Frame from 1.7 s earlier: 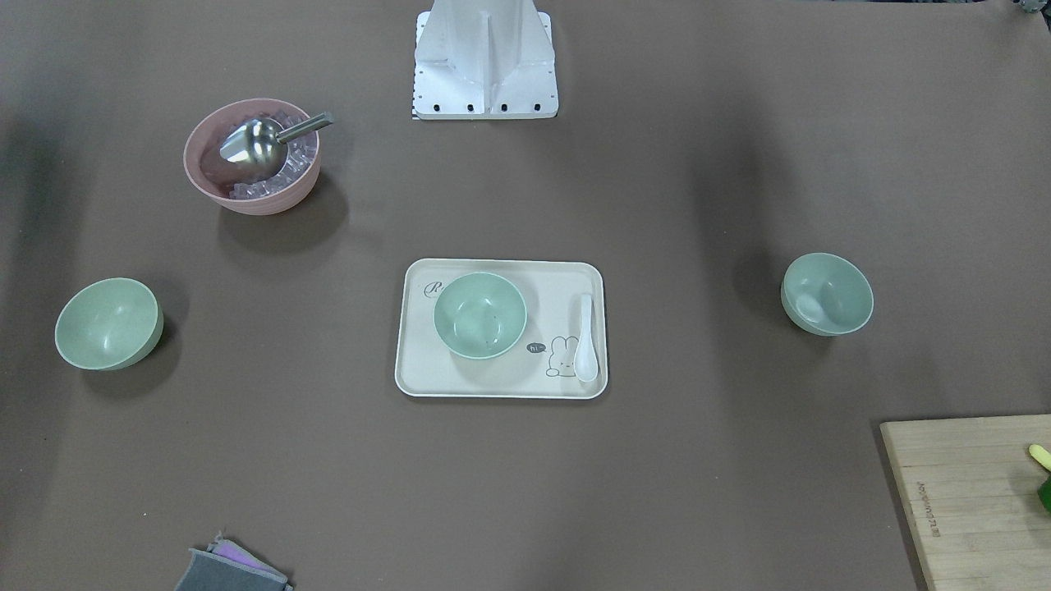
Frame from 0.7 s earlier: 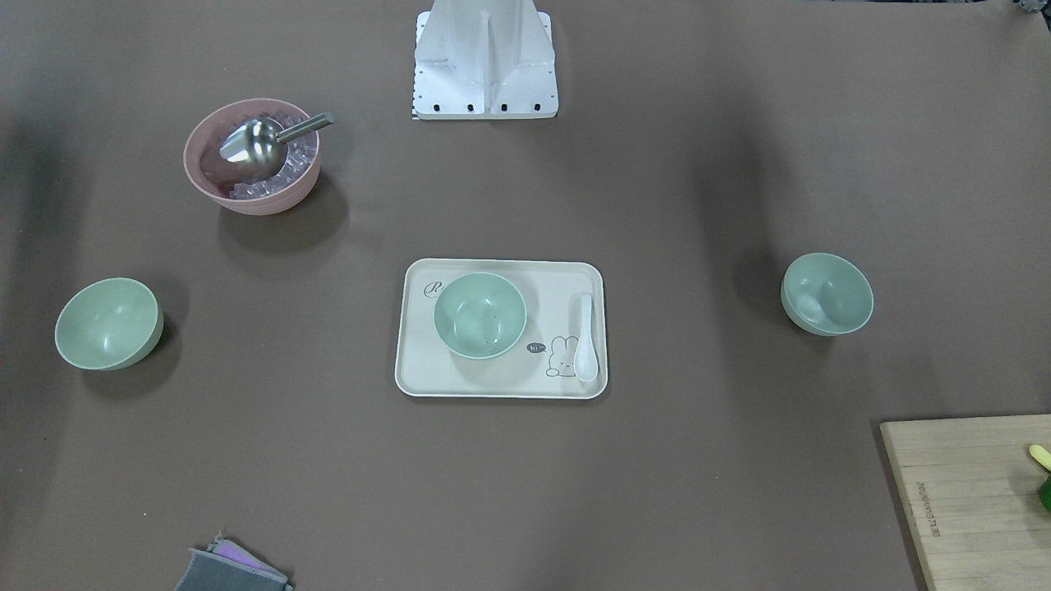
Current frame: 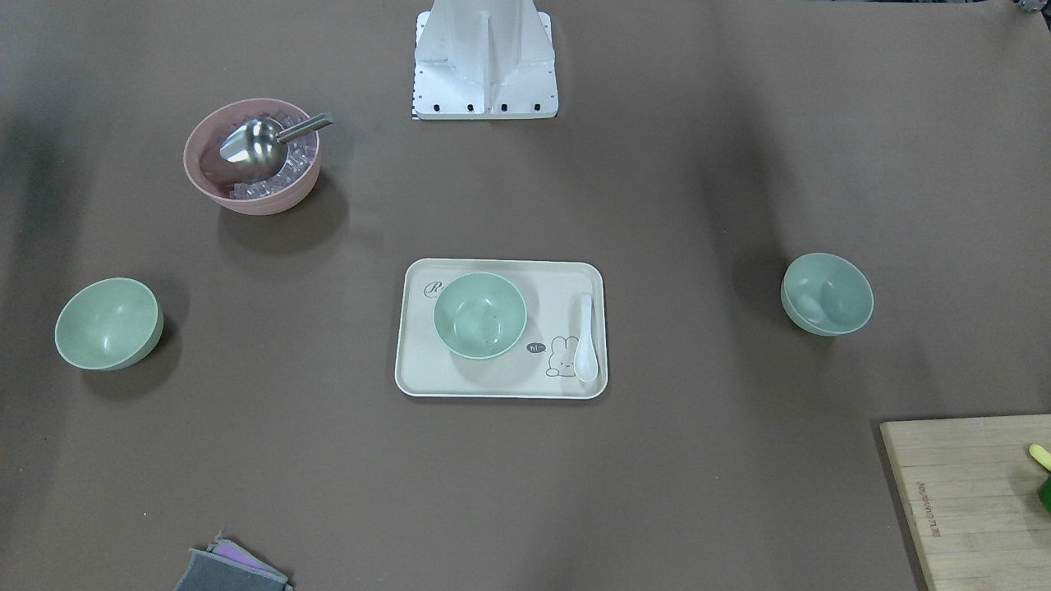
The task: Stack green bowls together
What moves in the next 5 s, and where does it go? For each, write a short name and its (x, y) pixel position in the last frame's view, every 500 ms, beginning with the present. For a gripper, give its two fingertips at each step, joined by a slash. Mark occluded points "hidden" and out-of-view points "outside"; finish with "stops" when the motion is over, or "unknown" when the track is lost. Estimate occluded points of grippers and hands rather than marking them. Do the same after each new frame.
green bowl: (108, 323) (108, 323) (108, 323) (108, 323) (108, 323) (108, 323) (108, 323) (108, 323) (143, 334) (185, 346) (313, 328)
robot's left gripper: outside outside outside outside/(1048, 182) outside/(1047, 182) outside/(1044, 185) outside/(1033, 194) outside/(1028, 198) outside/(1022, 199) (1024, 221)/(976, 216) (974, 249)/(924, 245)
robot's right gripper: outside outside outside outside outside outside (60, 319)/outside (100, 328)/(45, 335) (91, 333)/(69, 335) (137, 350)/(134, 350) (296, 333)/(293, 332)

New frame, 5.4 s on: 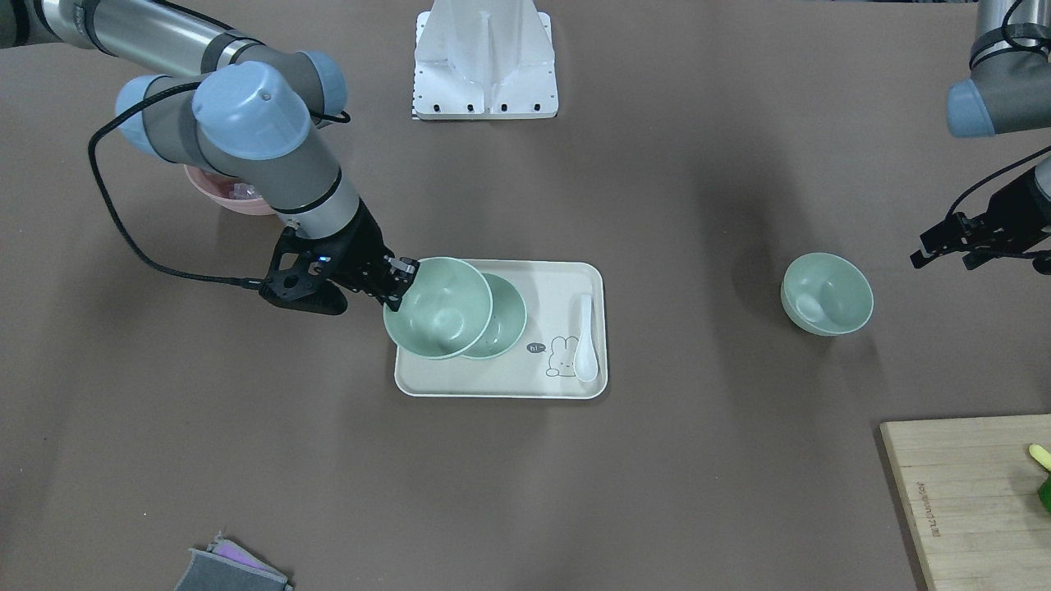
green bowl: (437, 307) (465, 303) (482, 304) (477, 314) stops
green bowl: (826, 294) (826, 294) (826, 294) (826, 294) (826, 294) (804, 292) (783, 290) (712, 295) (630, 297) (554, 295) (478, 292)
robot's left gripper: (965, 266)/(915, 264) (961, 269)/(911, 267) (960, 269)/(911, 267) (952, 272)/(903, 273) (923, 288)/(873, 293) (891, 295)/(850, 298) (829, 294)/(827, 294) (763, 297)/(761, 297) (636, 295)/(634, 295) (554, 289)/(552, 289) (527, 288)/(525, 288)
robot's right gripper: (397, 306)/(394, 306) (433, 292)/(430, 292) (446, 300)/(443, 300) (459, 301)/(428, 297) (413, 301)/(356, 291) (361, 308)/(305, 297) (340, 314)/(284, 303) (283, 320)/(226, 309) (131, 313)/(68, 311) (44, 300)/outside (40, 298)/outside

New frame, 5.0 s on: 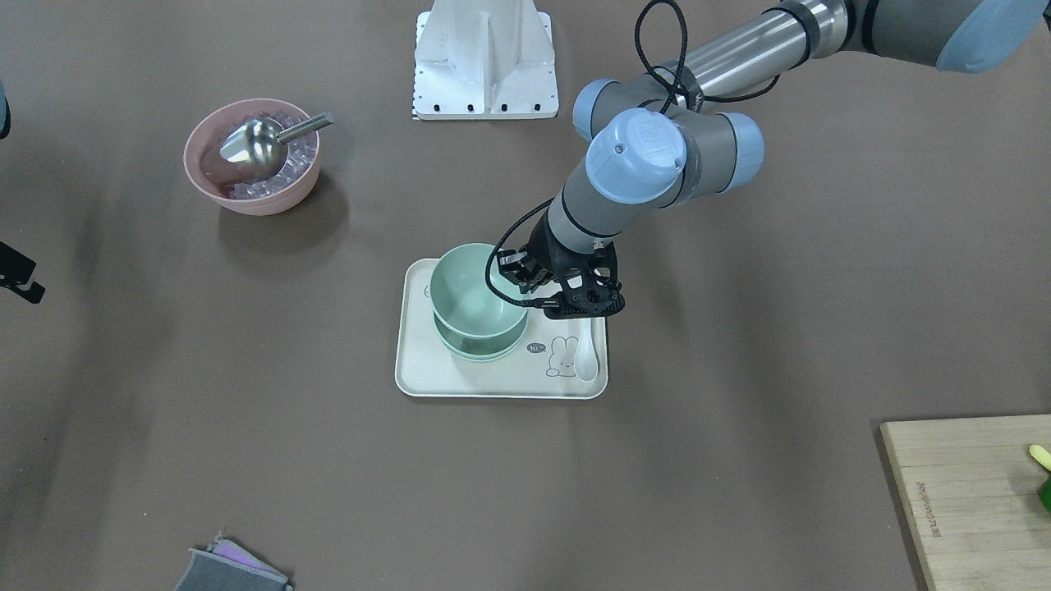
robot's left gripper: (527, 288)/(525, 288) (524, 295)/(521, 295) (578, 301)/(525, 303) (778, 275)/(716, 267) (981, 250)/(911, 237) outside outside stops
robot's right gripper: (40, 298)/outside (35, 296)/outside (24, 298)/outside outside outside outside outside outside outside outside outside

